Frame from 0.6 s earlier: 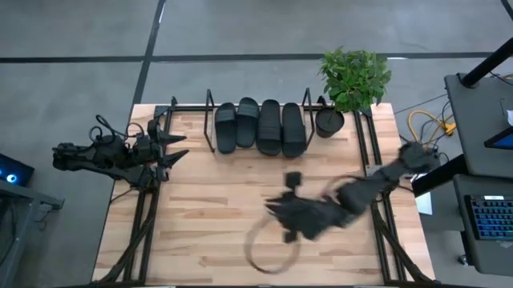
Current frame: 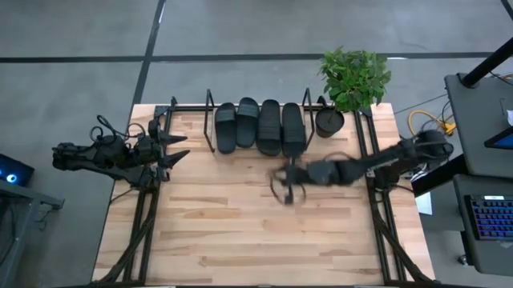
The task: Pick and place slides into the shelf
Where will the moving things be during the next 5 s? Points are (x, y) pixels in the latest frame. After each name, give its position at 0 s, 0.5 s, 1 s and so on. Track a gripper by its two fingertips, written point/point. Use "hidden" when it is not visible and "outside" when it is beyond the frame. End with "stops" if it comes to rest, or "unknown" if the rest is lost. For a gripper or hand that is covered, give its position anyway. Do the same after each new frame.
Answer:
robot's left gripper: (191, 140)/(193, 151) (190, 139)/(192, 151) (189, 138)/(192, 149) (191, 136)/(194, 148) (192, 138)/(196, 150) (193, 140)/(196, 152) (205, 171)/(204, 172) (198, 167)/(198, 167) (202, 171)/(202, 171) stops
robot's right gripper: (265, 174)/(266, 173) (302, 147)/(302, 147) (328, 155)/(328, 155) (330, 159)/(330, 159) (327, 153)/(327, 153) (324, 155)/(324, 155) (324, 155)/(324, 155) (324, 155)/(324, 155) (324, 155)/(324, 155) (323, 163)/(323, 163) (323, 164)/(323, 164)

